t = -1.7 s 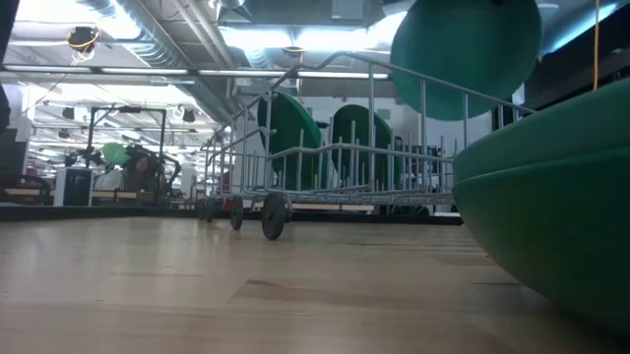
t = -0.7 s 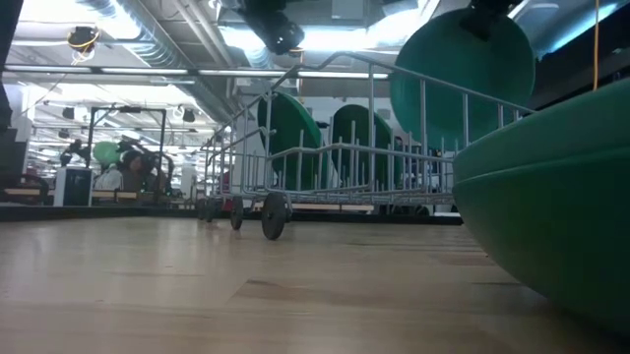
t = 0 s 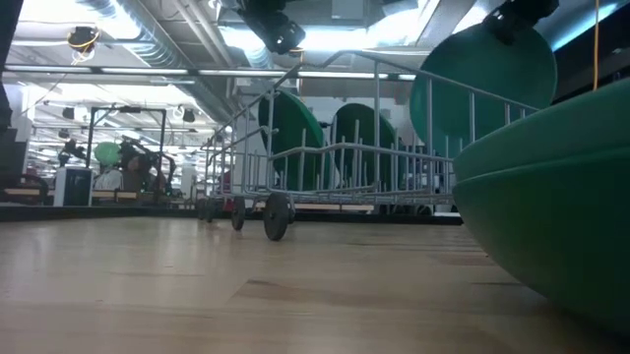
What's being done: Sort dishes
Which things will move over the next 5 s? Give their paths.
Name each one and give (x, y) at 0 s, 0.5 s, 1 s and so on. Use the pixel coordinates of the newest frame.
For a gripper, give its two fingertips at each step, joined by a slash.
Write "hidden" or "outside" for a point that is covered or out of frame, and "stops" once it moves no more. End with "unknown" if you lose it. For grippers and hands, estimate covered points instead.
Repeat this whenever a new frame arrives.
green plate: (483, 95) (477, 112) (471, 125) (469, 126) (468, 127) (466, 126) (463, 122) (465, 121) stops
robot's left gripper: (267, 42)/(273, 49) (267, 43)/(274, 50) (267, 43)/(273, 50) (266, 44)/(272, 51) (266, 44)/(272, 51) (266, 44)/(272, 51) (266, 44)/(272, 51) (276, 52)/(282, 58) (290, 56)/(294, 59) stops
robot's right gripper: (503, 35)/(504, 35) (490, 50)/(491, 49) (483, 68)/(484, 67) (483, 74)/(487, 71) (502, 99)/(511, 92) (509, 103)/(518, 96) (494, 77)/(504, 75) (500, 84)/(510, 81) (504, 85)/(513, 82) (509, 86)/(524, 84) (497, 55)/(511, 62)

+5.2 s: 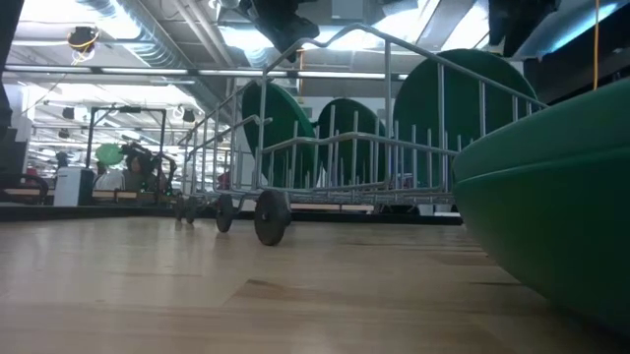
green plate: (591, 172) (591, 172) (591, 172) (591, 172) (591, 172) (591, 172) (591, 172) (591, 172) (597, 141) (598, 86) (579, 69)
green plate: (591, 226) (591, 226) (591, 226) (591, 226) (591, 226) (591, 226) (591, 226) (591, 226) (597, 199) (602, 163) (592, 177)
robot's left gripper: (289, 57)/(293, 60) (272, 66)/(275, 70) (274, 57)/(279, 60) (292, 12)/(298, 8) outside outside stops
robot's right gripper: (497, 45)/(511, 55) outside/(528, 17) outside outside/(622, 2) outside outside outside outside outside outside outside

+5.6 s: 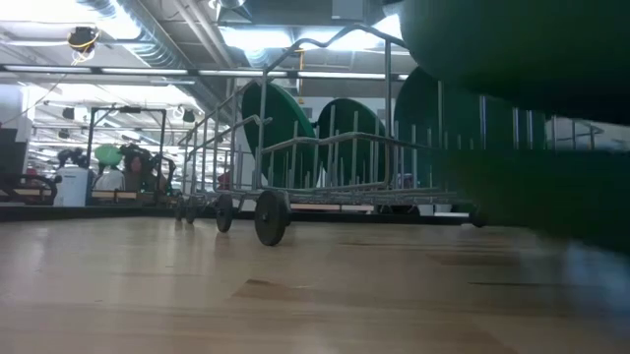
green plate: (556, 47) (558, 30) (560, 13) (570, 3) (594, 2) hidden hidden (512, 3) (494, 6) (436, 3) (384, 13)
green plate: (581, 195) (581, 213) (581, 231) (581, 241) stops
robot's right gripper: (575, 55)/(574, 56) (577, 56)/(576, 57) (569, 18)/(568, 19) outside outside outside outside outside outside outside outside

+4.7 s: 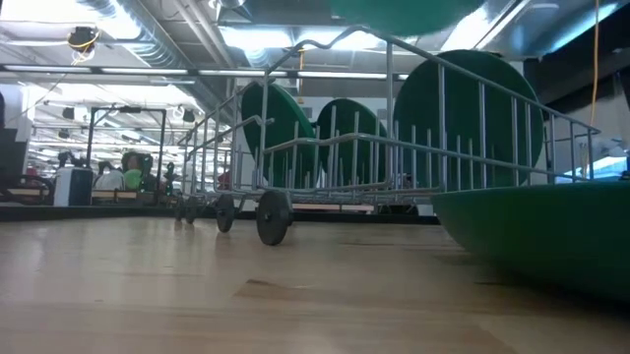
green plate: (406, 0) (370, 22) (370, 61) (383, 64) (394, 62) (401, 64) (408, 77) (414, 96) (421, 103) (428, 107) (430, 109)
wheeled wire dish rack: (370, 143) (370, 143) (377, 143) (381, 143) stops
robot's left gripper: outside outside (393, 16)/(392, 17) outside/(399, 0) (414, 8)/(413, 10) (414, 11)/(414, 12) outside (425, 16)/(424, 18) (442, 59)/(439, 64) (458, 37)/(449, 56) (465, 4)/(458, 26)

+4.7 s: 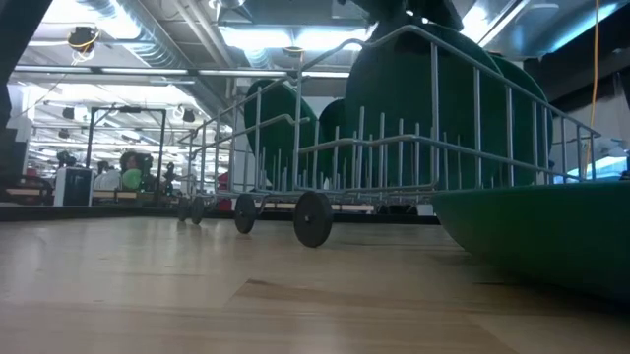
green plate: (581, 238) (581, 238) (581, 238) (581, 238) (581, 238) (581, 238) (581, 238) (582, 239) (587, 242) (599, 200) (615, 113)
robot's left gripper: (460, 29)/(452, 50) outside/(458, 17) outside outside outside (450, 91)/(544, 8) (446, 167)/(515, 117) (440, 257)/(514, 216) (447, 256)/(494, 232) (485, 238)/(487, 237) outside

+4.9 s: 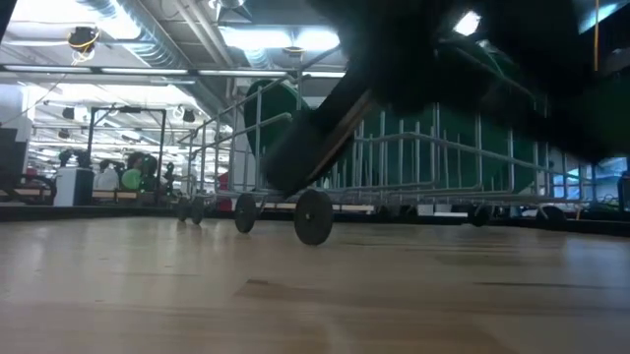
green plate: (615, 113) hidden hidden hidden hidden (323, 0) (309, 12) (296, 29) (293, 45) (298, 60) (323, 67)
robot's left gripper: (599, 167)/(600, 166) outside outside outside outside outside outside outside outside outside outside

